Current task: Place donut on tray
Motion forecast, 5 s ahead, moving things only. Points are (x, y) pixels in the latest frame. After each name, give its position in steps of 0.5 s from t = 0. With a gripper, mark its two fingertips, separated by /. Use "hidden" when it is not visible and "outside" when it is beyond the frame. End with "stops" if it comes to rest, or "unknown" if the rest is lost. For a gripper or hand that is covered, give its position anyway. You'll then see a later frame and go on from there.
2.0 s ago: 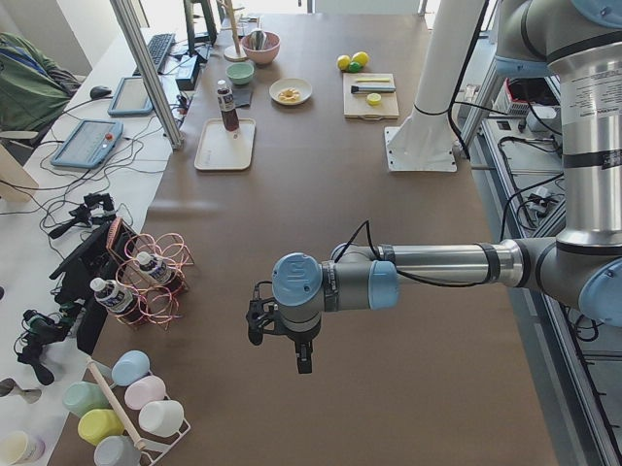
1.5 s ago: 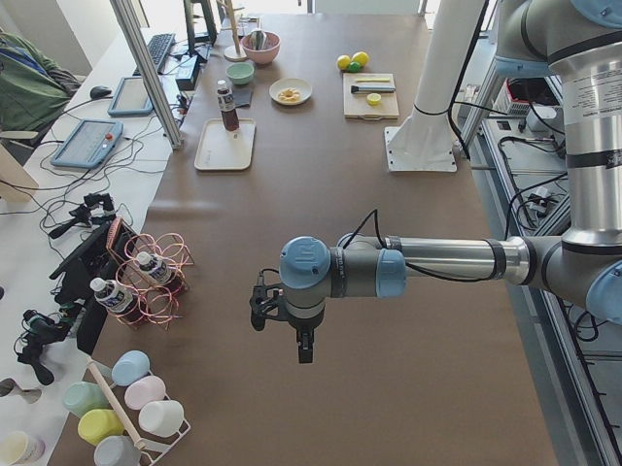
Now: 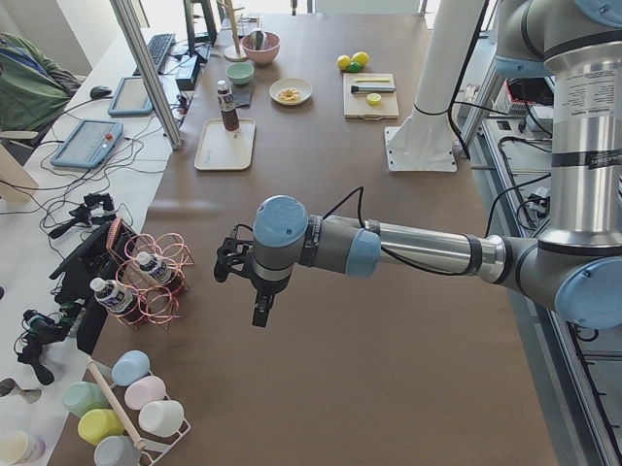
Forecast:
round white plate: (291, 91) (291, 91) (291, 91) (289, 92) (287, 94) (285, 96) (290, 105) (298, 120) (307, 135) (305, 143) (298, 150)
golden twisted donut: (289, 94) (289, 94) (289, 94) (288, 96) (286, 98) (284, 100) (289, 110) (298, 125) (307, 139) hidden hidden
robot's left gripper: (261, 320)/(270, 285) (250, 299)/(263, 265) (246, 290)/(260, 257) (244, 285)/(257, 253) (244, 285)/(257, 252) (244, 284)/(258, 252) (243, 275)/(255, 242) (244, 249)/(253, 218) (248, 226)/(253, 196) (253, 211)/(258, 182) (263, 208)/(267, 180)
robot's right gripper: (292, 17)/(290, 9) (288, 54)/(288, 46) (293, 80)/(294, 72) (295, 83)/(296, 75) (296, 81)/(296, 80) (291, 83)/(292, 83) (283, 89)/(283, 89) (290, 103)/(291, 102) (309, 119)/(309, 119) (316, 142)/(317, 141) (308, 145)/(308, 144)

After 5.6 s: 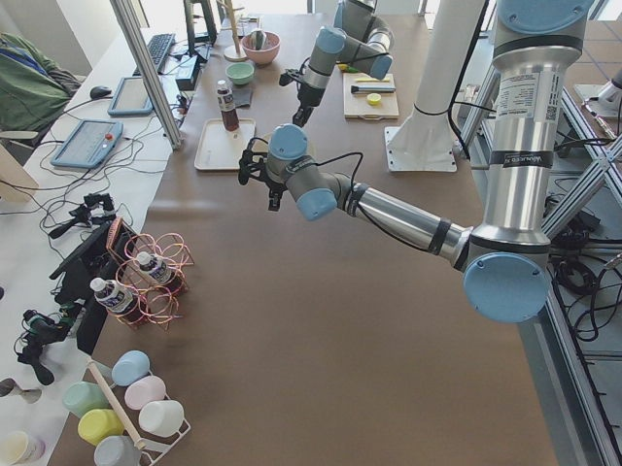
round white plate: (289, 157) (289, 159) (289, 161) (288, 162) (286, 163) (285, 163) (283, 163) (278, 164) (263, 161) (241, 154) (218, 147)
robot's left gripper: (272, 207)/(276, 185) (274, 205)/(278, 185) (276, 203)/(279, 184) (278, 201)/(282, 184) (279, 199)/(282, 187) (282, 195)/(282, 191) (282, 193)/(282, 192) (281, 196)/(281, 195) (260, 184)/(260, 184) (237, 168)/(237, 167) (231, 158)/(230, 157)
robot's right gripper: (294, 139)/(294, 138) (298, 146)/(299, 146) (301, 149)/(302, 149) (301, 150)/(301, 149) (300, 149)/(300, 149) (297, 147)/(297, 147) (296, 148)/(298, 146) (293, 139)/(301, 129) (281, 109)/(287, 97) (272, 80)/(275, 68) (279, 46)/(278, 37)

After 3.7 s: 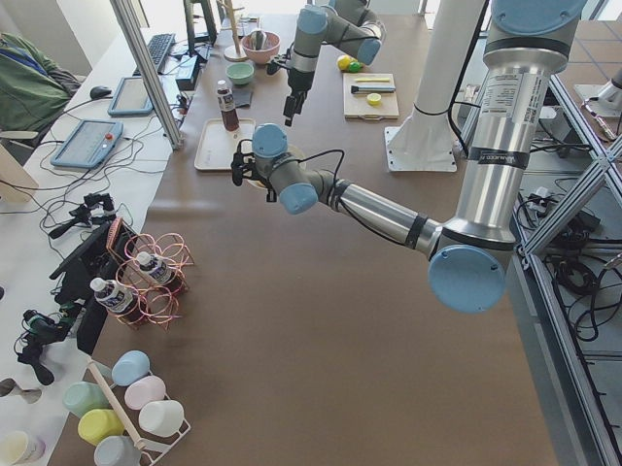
round white plate: (275, 165) (252, 158) (229, 151) (216, 147) (223, 150) stops
robot's left gripper: (272, 192)/(272, 192) (247, 176)/(247, 175) (233, 161)/(233, 160) (232, 160)/(231, 160) (238, 161)/(237, 159) (243, 172)/(240, 160) (247, 208)/(246, 186) (236, 252)/(241, 226) (228, 310)/(241, 278) (253, 368)/(264, 330) (266, 384)/(275, 345)
robot's right gripper: (287, 127)/(296, 116) (276, 95)/(281, 83) (273, 62)/(273, 52) (284, 35)/(281, 26) (291, 27)/(287, 19) (293, 28)/(288, 20) (294, 28)/(290, 20) (296, 27)/(292, 19) (300, 20)/(297, 11) (310, 7)/outside (311, 3)/outside

